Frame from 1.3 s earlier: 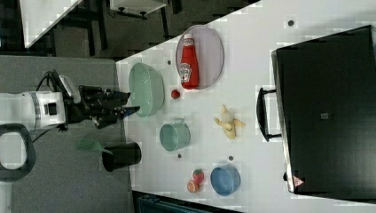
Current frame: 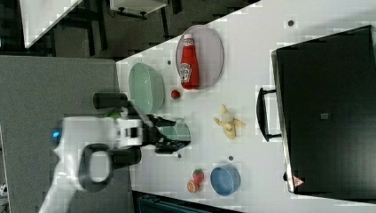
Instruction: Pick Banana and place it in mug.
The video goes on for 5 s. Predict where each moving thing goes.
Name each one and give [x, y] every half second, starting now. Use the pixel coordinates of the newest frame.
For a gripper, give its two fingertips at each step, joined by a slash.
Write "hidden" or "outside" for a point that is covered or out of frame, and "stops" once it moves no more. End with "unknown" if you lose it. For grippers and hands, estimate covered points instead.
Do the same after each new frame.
peeled toy banana: [229, 123] [229, 123] [228, 121] [227, 119] [215, 120] [189, 125] [164, 130] [146, 136] [139, 143] [143, 140] [149, 137]
black robot gripper: [176, 123]/[190, 142] [196, 122]/[211, 136] [209, 120]/[223, 130] [219, 119]/[231, 126] [212, 122]/[223, 126] [188, 127]/[199, 132] [163, 133]/[174, 138] [146, 140]/[156, 145] [139, 146]/[148, 151] [143, 143]/[151, 148] [149, 139]/[156, 145]

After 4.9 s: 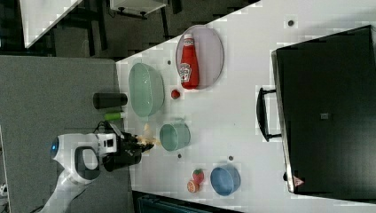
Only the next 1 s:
peeled toy banana: [146, 138] [159, 134] [168, 132]
black robot gripper: [146, 141]/[154, 145] [156, 134]/[165, 146] [163, 128]/[173, 147]

